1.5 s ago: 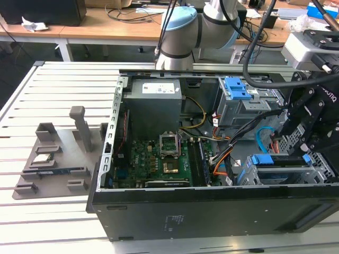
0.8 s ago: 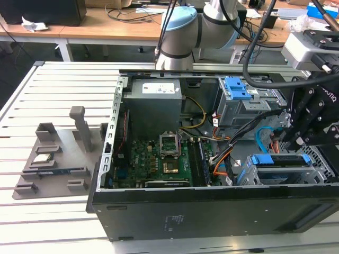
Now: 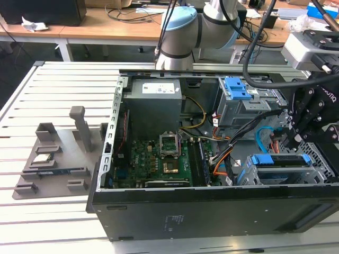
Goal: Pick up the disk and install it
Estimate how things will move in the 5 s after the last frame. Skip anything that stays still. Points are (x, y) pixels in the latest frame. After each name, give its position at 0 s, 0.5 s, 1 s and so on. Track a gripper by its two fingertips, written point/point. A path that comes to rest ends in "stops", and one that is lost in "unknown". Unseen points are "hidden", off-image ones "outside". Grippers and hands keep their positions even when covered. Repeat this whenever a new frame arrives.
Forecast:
black robot gripper: (284, 144)/(287, 147) (289, 143)/(292, 146) (294, 141)/(297, 144) (297, 138)/(300, 141) (296, 134)/(299, 137) (291, 130)/(295, 133) (284, 130)/(288, 134) (281, 130)/(285, 134) stops

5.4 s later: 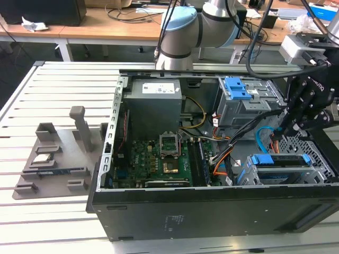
SATA power cable with black connector: (278, 138) (278, 138) (277, 138) (277, 139) (278, 140) (278, 141) (279, 142) (280, 144) (282, 145) (283, 146) (283, 147)
black robot gripper: (279, 130)/(284, 136) (279, 131)/(283, 135) (279, 132)/(282, 135) (279, 132)/(282, 136) (280, 135)/(283, 138) (281, 138)/(284, 141) (282, 141)/(286, 144) (284, 145)/(287, 148) (286, 149)/(289, 152) (287, 152)/(290, 155) (288, 154)/(291, 157)

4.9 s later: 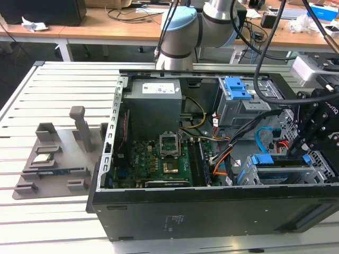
black robot gripper: (288, 154)/(291, 157) (288, 155)/(291, 158) (288, 156)/(291, 159) (288, 157)/(291, 160) (288, 154)/(292, 159) (290, 149)/(295, 156) (295, 139)/(300, 145) (297, 134)/(301, 139) (296, 132)/(300, 137) (295, 130)/(299, 135) (294, 128)/(298, 133)

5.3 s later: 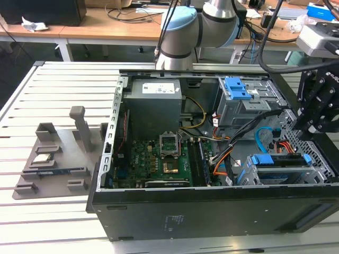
blue SATA data cable: (264, 137) (264, 137) (264, 137) (264, 137) (265, 138) (267, 139) (268, 141) (270, 142) stops
black robot gripper: (293, 126)/(298, 131) (285, 128)/(289, 133) (276, 130)/(281, 135) (268, 131)/(273, 137) (270, 136)/(274, 141) (271, 140)/(276, 145) (273, 145)/(277, 150) (275, 149)/(279, 154) stops

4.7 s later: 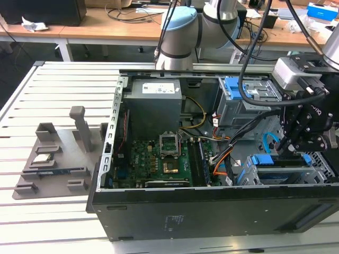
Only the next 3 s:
black robot gripper: (276, 151)/(280, 156) (276, 151)/(280, 156) (276, 152)/(280, 157) (275, 153)/(280, 158) (277, 151)/(281, 157) (280, 142)/(285, 149) (286, 129)/(291, 135)

